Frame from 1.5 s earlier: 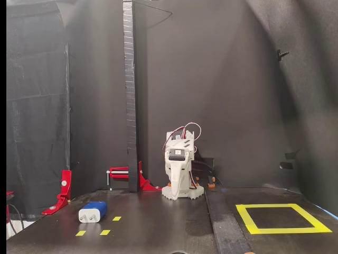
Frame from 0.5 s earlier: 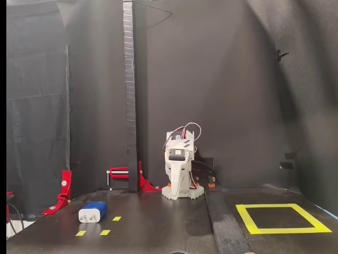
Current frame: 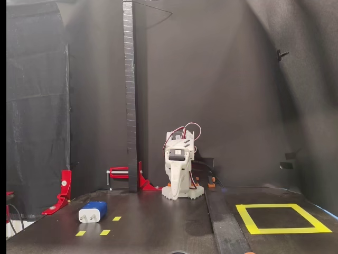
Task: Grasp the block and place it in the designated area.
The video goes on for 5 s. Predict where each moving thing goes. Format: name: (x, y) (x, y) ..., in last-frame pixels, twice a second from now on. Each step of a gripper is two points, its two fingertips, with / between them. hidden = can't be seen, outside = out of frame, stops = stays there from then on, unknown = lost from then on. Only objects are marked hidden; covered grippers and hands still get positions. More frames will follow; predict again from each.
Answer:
gripper: (175, 200)/(175, 200) (175, 200)/(175, 200) (176, 200)/(176, 200) (174, 171)/(174, 171) (174, 146)/(174, 146) (161, 148)/(161, 148) (120, 153)/(120, 153) (99, 152)/(99, 152) (97, 155)/(97, 155) (89, 151)/(89, 151) (76, 160)/(76, 160)

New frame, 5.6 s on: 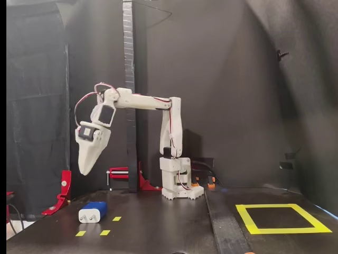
gripper: (79, 175)/(79, 175) (81, 176)/(81, 176) (80, 177)/(80, 177) (78, 178)/(78, 178) (83, 179)/(83, 179) (81, 181)/(82, 181) (79, 182)/(103, 184) (77, 181)/(108, 184) (81, 190)/(111, 190) (75, 207)/(105, 208) (80, 216)/(110, 214)

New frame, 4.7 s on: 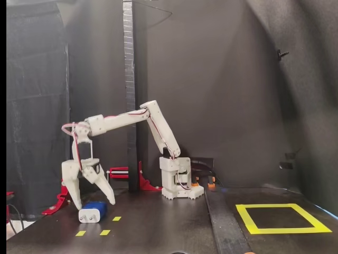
blue and white charger block: (93, 212) (93, 212) (93, 212) (93, 212) (94, 211) (93, 195) (94, 184) (97, 180) (115, 184) (158, 186) (210, 187)
gripper: (77, 211)/(107, 211) (80, 219)/(111, 217) (79, 221)/(109, 220) (79, 223)/(99, 222) (79, 223)/(99, 222) (80, 205)/(100, 204) (82, 187)/(102, 187) (84, 188)/(104, 189) (101, 192)/(123, 193) (144, 197)/(168, 198) (196, 197)/(221, 197)

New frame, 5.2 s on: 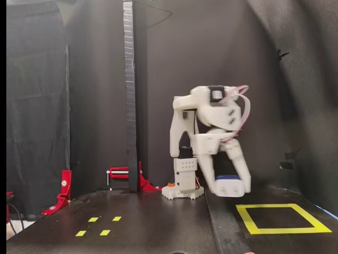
blue and white charger block: (229, 186) (254, 182) (264, 184) (267, 193) (270, 203) (269, 208) stops
gripper: (215, 196)/(240, 196) (245, 191)/(270, 190) (253, 188)/(276, 188) (254, 191)/(276, 191) (258, 208)/(279, 210) (256, 217)/(277, 220) (255, 219)/(277, 222) (254, 216)/(290, 221) (254, 203)/(291, 207) (250, 181)/(287, 180) (252, 184)/(268, 184)

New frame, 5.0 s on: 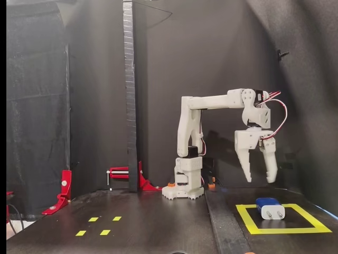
gripper: (252, 184)/(268, 184) (252, 183)/(252, 183) (257, 184)/(257, 184) (255, 187)/(255, 187) (242, 190)/(242, 190) (180, 200)/(180, 200) (166, 191)/(166, 191) (156, 159)/(156, 159) (155, 136)/(155, 136) (159, 158)/(159, 158) (169, 195)/(169, 195)

